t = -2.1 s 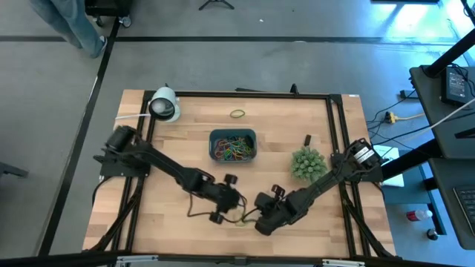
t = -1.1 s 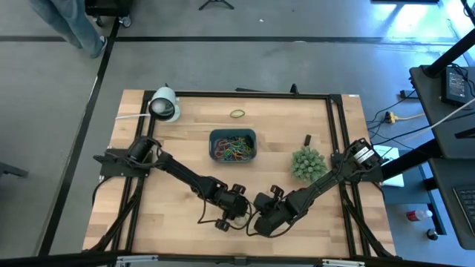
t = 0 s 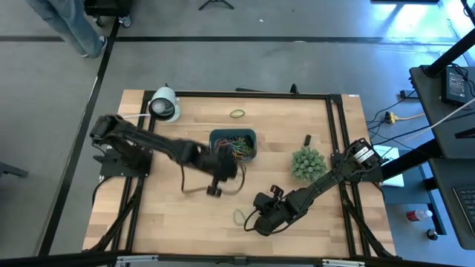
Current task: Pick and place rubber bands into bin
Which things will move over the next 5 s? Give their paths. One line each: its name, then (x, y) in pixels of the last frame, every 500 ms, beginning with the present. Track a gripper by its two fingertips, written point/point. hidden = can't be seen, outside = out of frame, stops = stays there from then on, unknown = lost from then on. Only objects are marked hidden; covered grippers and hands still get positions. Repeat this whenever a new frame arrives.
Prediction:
robot's left gripper: (233, 177)/(233, 177) (236, 142)/(236, 142) (234, 145)/(234, 148) (238, 164)/(236, 172) (239, 191)/(236, 199) (240, 201)/(237, 209) (240, 202)/(237, 209) (240, 203)/(238, 208) (240, 207)/(237, 214) (241, 210)/(240, 210) (236, 183)/(236, 183)

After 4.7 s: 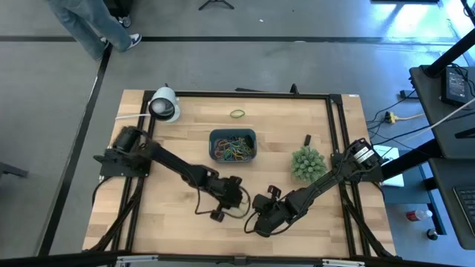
light green rubber band: (236, 211) hidden (233, 145) stops
robot's left gripper: (238, 208)/(238, 208) (235, 157)/(235, 157) (229, 139)/(229, 140) (228, 135)/(229, 142) (202, 138)/(203, 143) (186, 149)/(186, 150) stops
robot's right gripper: (256, 211)/(256, 210) (256, 211)/(256, 210) (256, 210)/(256, 210) (255, 208)/(255, 208) (254, 208)/(254, 207) (243, 193)/(243, 192) (246, 176)/(246, 176) (265, 153)/(265, 153) (287, 152)/(287, 152) (297, 158)/(297, 158) (310, 159)/(310, 159)

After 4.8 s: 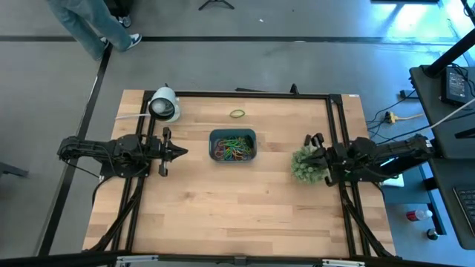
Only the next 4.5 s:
robot's right gripper: (303, 162)/(303, 162) (314, 157)/(314, 156) stops

